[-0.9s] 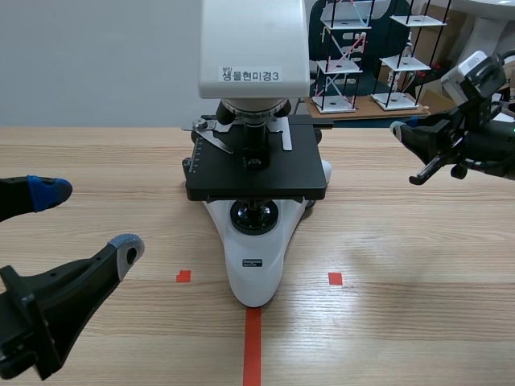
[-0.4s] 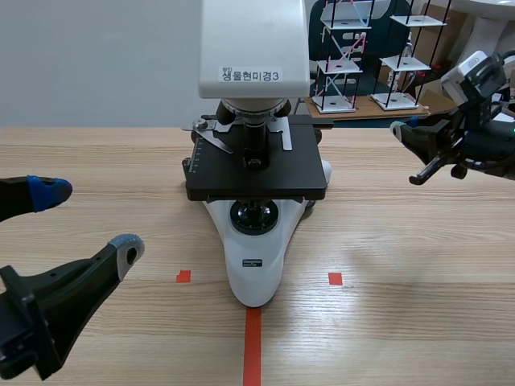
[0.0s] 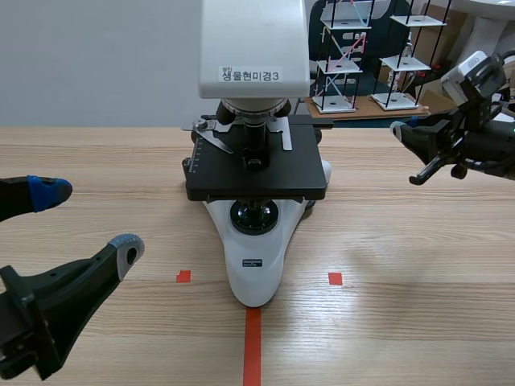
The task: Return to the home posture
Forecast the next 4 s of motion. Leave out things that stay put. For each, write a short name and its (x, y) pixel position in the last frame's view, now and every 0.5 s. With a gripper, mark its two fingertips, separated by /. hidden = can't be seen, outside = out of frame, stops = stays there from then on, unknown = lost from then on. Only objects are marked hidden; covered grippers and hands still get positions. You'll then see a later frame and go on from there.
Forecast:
robot's right gripper: (402, 124)/(402, 124) (410, 166)/(435, 152) (375, 183)/(430, 150) (355, 239)/(421, 195) (346, 245)/(414, 192) (346, 245)/(414, 192) (348, 255)/(416, 189) (360, 256)/(429, 188) (359, 258)/(428, 190)

